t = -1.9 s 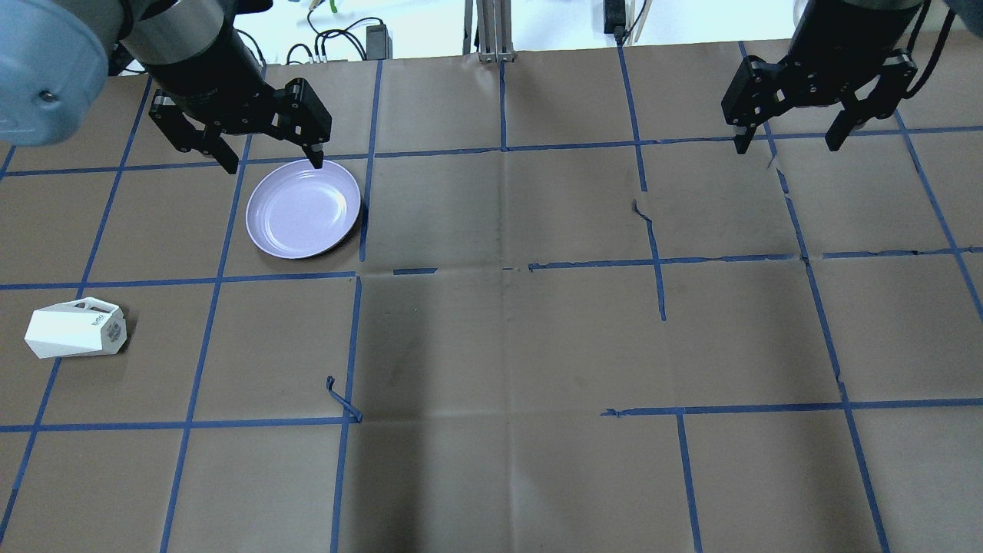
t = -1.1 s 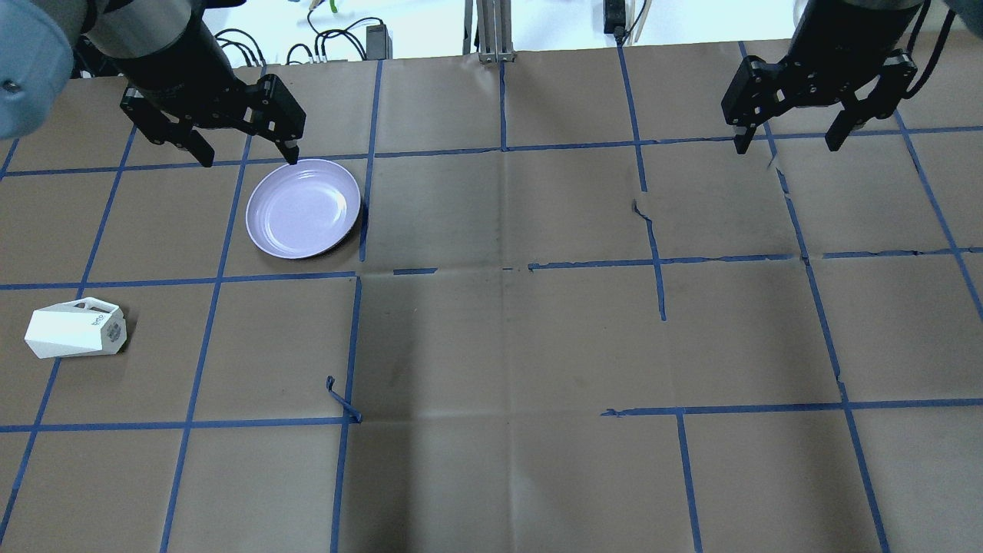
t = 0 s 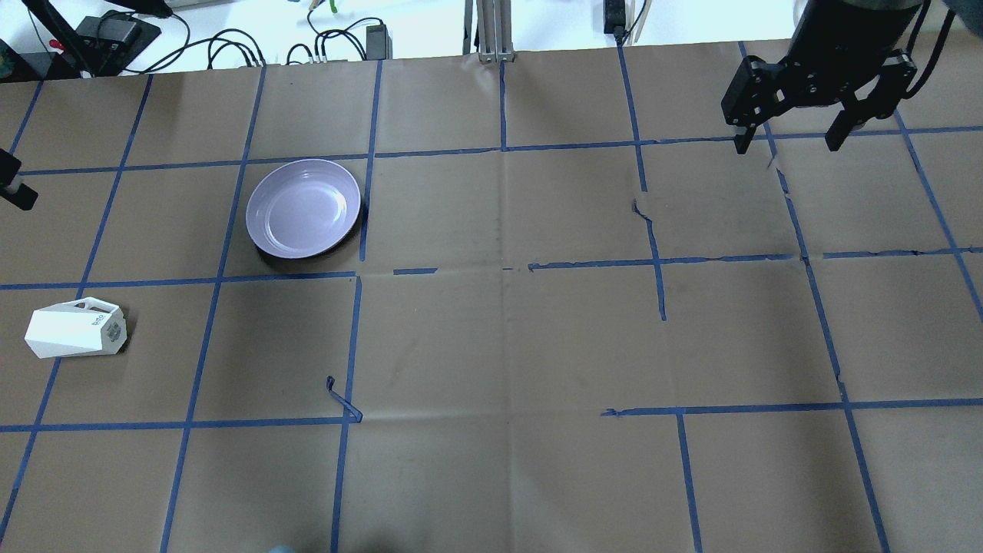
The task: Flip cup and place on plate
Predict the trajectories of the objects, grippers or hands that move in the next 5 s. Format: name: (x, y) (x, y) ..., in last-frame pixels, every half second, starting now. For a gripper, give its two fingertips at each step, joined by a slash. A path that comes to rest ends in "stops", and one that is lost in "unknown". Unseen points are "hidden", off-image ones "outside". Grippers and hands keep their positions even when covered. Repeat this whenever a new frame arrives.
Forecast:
white faceted cup: (75, 329) (75, 329) (75, 329) (75, 329) (75, 329) (75, 328) (70, 323) (51, 293) (73, 247) (129, 199) (191, 170)
robot's left gripper: outside/(38, 199) outside/(1, 238) outside/(9, 274) (12, 306)/(30, 292) (46, 325)/(54, 312) (57, 327)/(61, 315) (56, 316)/(57, 313) (38, 290)/(39, 288) (66, 238)/(68, 237) (134, 188)/(137, 187) (208, 154)/(212, 153)

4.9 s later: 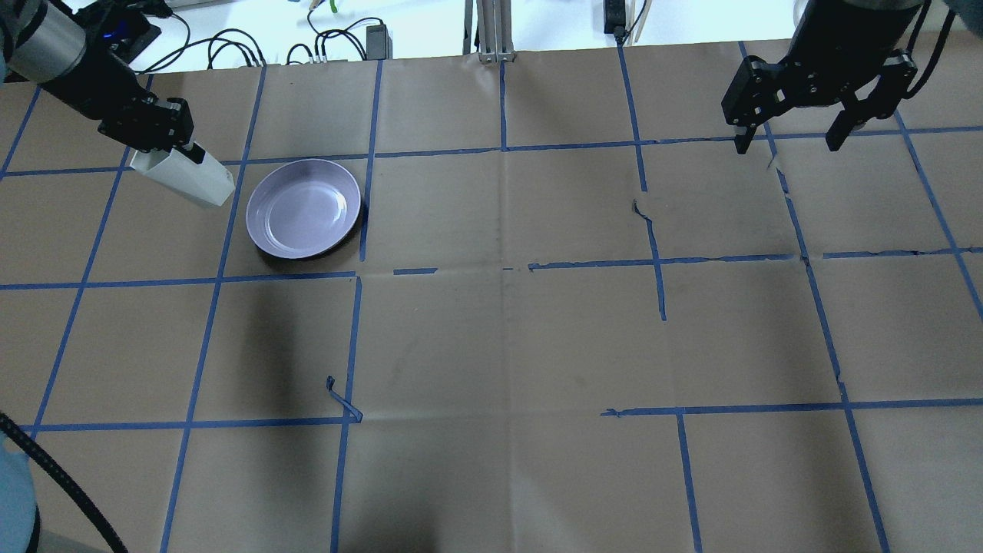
white faceted cup: (183, 172) (236, 162) (270, 163) (277, 185) (290, 197) stops
robot's left gripper: (195, 158)/(200, 158) (257, 147)/(261, 146) (286, 151)/(291, 151) (295, 174)/(299, 174) (307, 191)/(311, 192) (306, 189)/(311, 190) (306, 192)/(311, 193) (292, 187)/(321, 192) (263, 167)/(320, 171) (234, 166)/(301, 163) (240, 165)/(314, 163)

